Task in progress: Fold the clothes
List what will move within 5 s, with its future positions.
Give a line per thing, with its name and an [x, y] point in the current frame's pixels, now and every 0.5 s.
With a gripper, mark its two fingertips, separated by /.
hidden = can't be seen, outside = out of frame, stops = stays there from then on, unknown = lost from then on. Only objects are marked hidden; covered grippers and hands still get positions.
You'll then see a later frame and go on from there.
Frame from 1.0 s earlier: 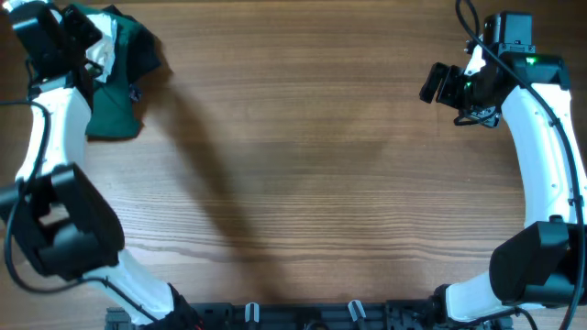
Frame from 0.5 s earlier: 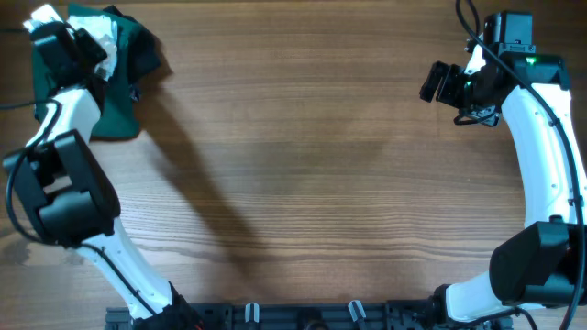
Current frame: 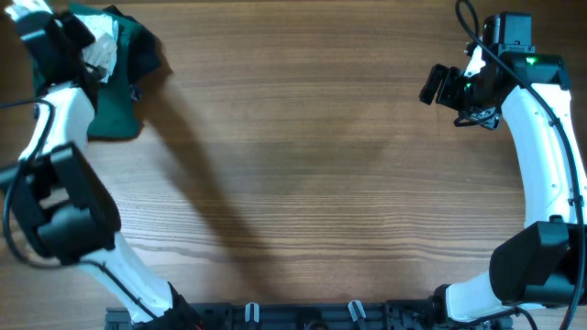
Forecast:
robot's left gripper: [55, 13]/[56, 12] [19, 44]/[61, 9] [84, 144]/[123, 107] [103, 147]/[144, 114] [159, 170]/[199, 159] [176, 177]/[215, 176] [167, 177]/[206, 174] stops
robot's right gripper: [423, 95]/[466, 112] [425, 89]/[468, 106] [426, 89]/[469, 106] [426, 89]/[469, 106] [426, 89]/[469, 106] [426, 89]/[469, 106] [426, 89]/[469, 106] [426, 89]/[469, 106] [431, 79]/[475, 97] [440, 134]/[485, 145] [430, 163]/[474, 166]

